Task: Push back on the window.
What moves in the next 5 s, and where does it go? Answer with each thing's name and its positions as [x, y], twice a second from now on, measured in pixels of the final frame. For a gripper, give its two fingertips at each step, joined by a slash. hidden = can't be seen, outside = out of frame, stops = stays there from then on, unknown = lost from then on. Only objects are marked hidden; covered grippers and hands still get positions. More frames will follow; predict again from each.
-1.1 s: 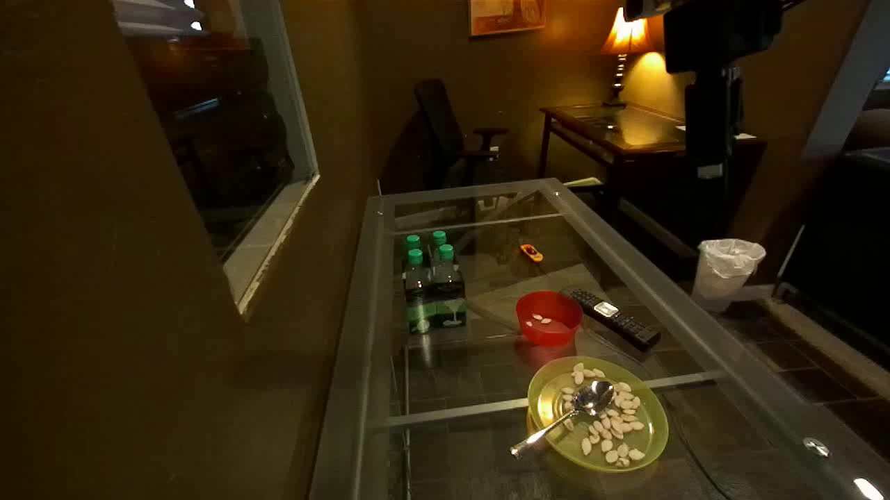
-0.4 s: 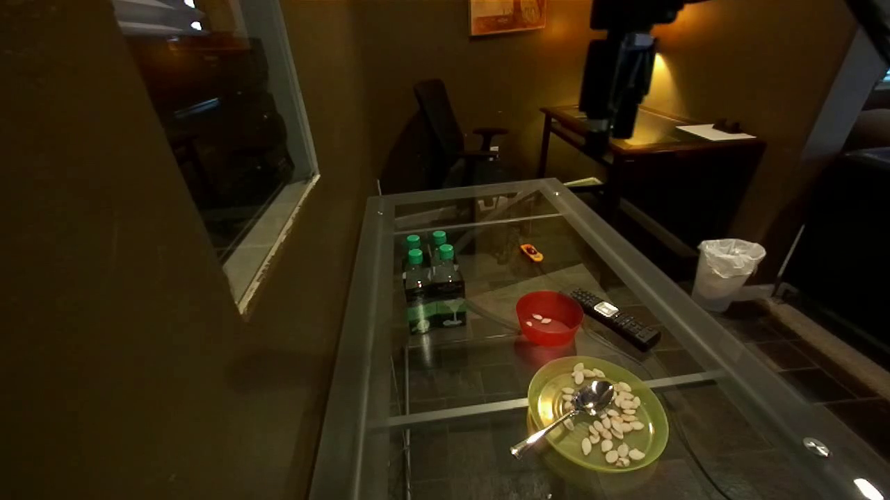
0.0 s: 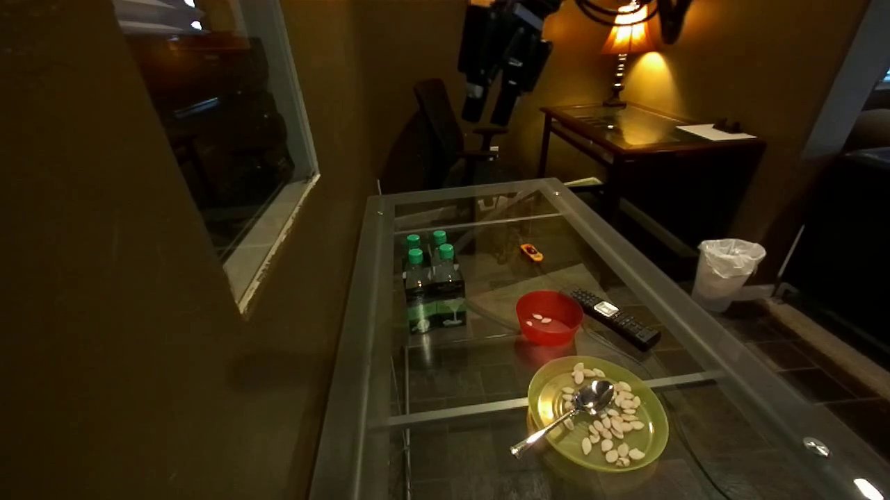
gripper: [497, 124]/[470, 121] [349, 117]/[341, 112] [312, 106]/[311, 106] [209, 43]/[208, 42] [156, 4]/[155, 3] outside [129, 11]/[128, 9] [124, 12]/[123, 11] [127, 12]/[126, 11] outside [311, 12]/[310, 10]

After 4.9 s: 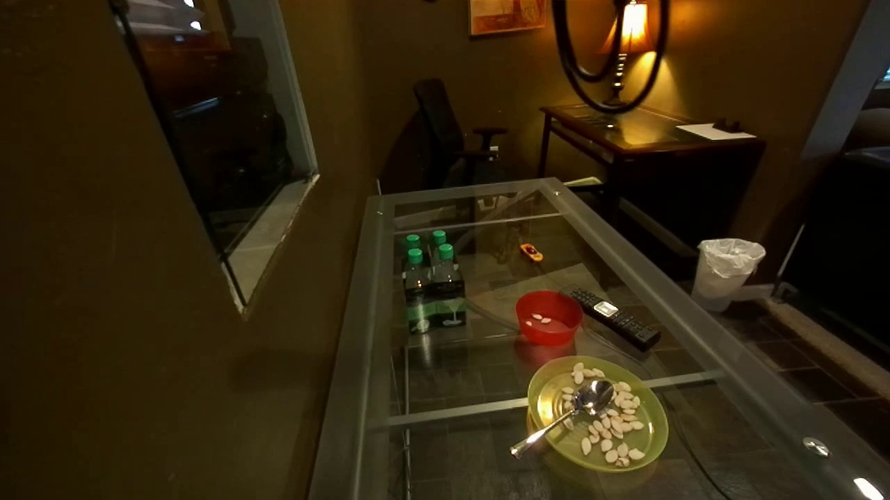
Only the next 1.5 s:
gripper: outside [426, 131]/[403, 110] [603, 165]/[511, 127] [739, 114]/[592, 91]

